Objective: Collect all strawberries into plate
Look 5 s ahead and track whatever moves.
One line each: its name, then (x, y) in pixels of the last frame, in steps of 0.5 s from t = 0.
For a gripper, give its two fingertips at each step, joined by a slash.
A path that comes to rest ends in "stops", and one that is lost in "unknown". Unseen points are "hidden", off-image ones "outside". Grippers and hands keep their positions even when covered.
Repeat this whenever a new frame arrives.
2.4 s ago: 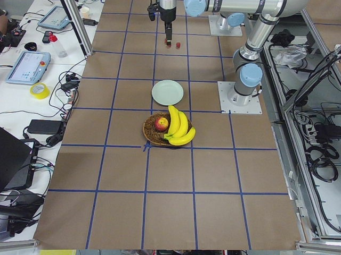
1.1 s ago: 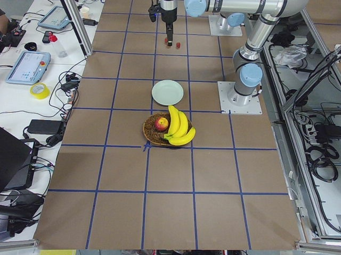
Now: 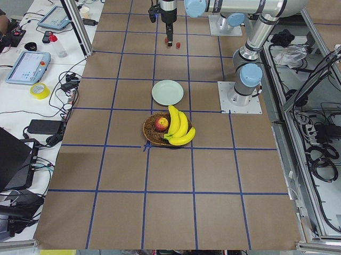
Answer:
robot's right gripper: outside outside (156, 7)/outside (158, 25)/(158, 18) (165, 35)/(166, 28) (165, 40)/(167, 34) (165, 42)/(167, 36) (166, 42)/(167, 39) stops

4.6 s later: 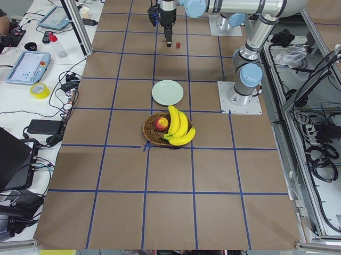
red strawberry: hidden hidden (165, 40) (164, 51) (166, 63) (167, 64) stops
robot's right gripper: (169, 42)/(169, 39) (168, 40)/(168, 38) (163, 40)/(163, 38) (163, 54)/(164, 52) (165, 66)/(165, 63) (166, 67)/(167, 64) (165, 58)/(165, 51) (166, 44)/(167, 36) (170, 47)/(172, 40) (170, 49)/(172, 42) (169, 48)/(171, 42)

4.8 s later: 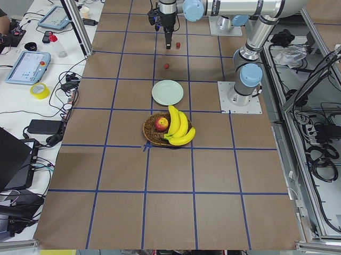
red strawberry: (178, 45) (178, 45) (178, 45) (178, 45) (178, 45) (178, 45) (178, 45) (178, 45) (178, 45) (176, 48) (175, 53)
robot's left gripper: (169, 50)/(168, 40) (168, 49)/(168, 40) (168, 49)/(168, 40) (168, 49)/(168, 40) (169, 50)/(168, 40) (168, 49)/(168, 40) (167, 50)/(166, 40) (165, 50)/(165, 40) (165, 51)/(163, 41) (164, 52)/(163, 42) (164, 54)/(163, 45)
robot's right gripper: (169, 48)/(171, 42) (169, 48)/(170, 44) (168, 47)/(168, 44) (167, 56)/(168, 53) (166, 62)/(166, 59) (166, 54)/(168, 47) (176, 46)/(178, 39) (178, 49)/(180, 43) (178, 48)/(179, 45) (175, 51)/(176, 48) (173, 61)/(174, 59)

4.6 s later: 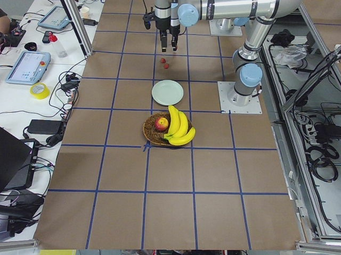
red strawberry: (163, 61) (163, 61) (163, 61) (163, 61) (163, 61) (163, 61) (163, 61) (163, 61) (163, 61) (158, 60) (152, 59)
red strawberry: (175, 48) (175, 53) (174, 58) (173, 63) stops
robot's left gripper: (164, 52)/(163, 42) (164, 54)/(163, 45) (163, 56)/(162, 47) (163, 57)/(162, 48) (163, 57)/(161, 46) (158, 58)/(159, 47) (161, 61)/(163, 51) (162, 63)/(163, 53) (162, 63)/(164, 55) (162, 61)/(162, 58) (154, 56)/(154, 53)
robot's right gripper: (175, 51)/(176, 49) (173, 62)/(174, 60) (172, 65)/(173, 62) (168, 57)/(170, 50) (164, 23)/(165, 16) outside outside outside outside outside outside

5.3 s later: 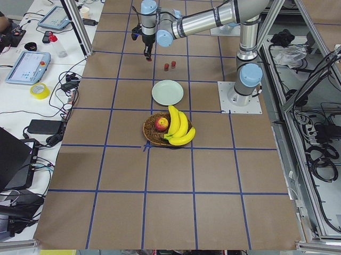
red strawberry: (166, 66) (166, 66) (166, 66) (166, 66) (166, 66) (166, 66) (166, 66) (166, 66) (164, 65) (153, 68) (159, 82)
red strawberry: (149, 59) (154, 76) (159, 93) (160, 98) stops
robot's left gripper: (148, 61)/(149, 58) (152, 85)/(152, 82) (160, 93)/(160, 89) (159, 92)/(159, 81) (161, 77)/(158, 67) (167, 68)/(160, 59) (169, 68)/(162, 61) (171, 68)/(165, 63) (166, 66)/(164, 63) (156, 69)/(154, 67) (162, 85)/(160, 82)
robot's right gripper: outside outside outside outside outside (156, 1)/outside stops

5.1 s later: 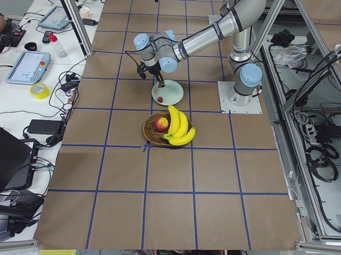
red strawberry: (160, 86) (159, 91) (158, 95) stops
red strawberry: hidden hidden (173, 64) (173, 64) (173, 64) (168, 62) (163, 65) (163, 77) (162, 88) stops
robot's left gripper: (164, 87)/(162, 83) (165, 85)/(160, 77) (169, 68)/(163, 60) (175, 65)/(168, 58) (178, 66)/(171, 60) (174, 63)/(171, 61) (164, 65)/(162, 62) (162, 77)/(161, 74) (163, 85)/(162, 79) (158, 79)/(156, 69) (154, 56)/(152, 45)

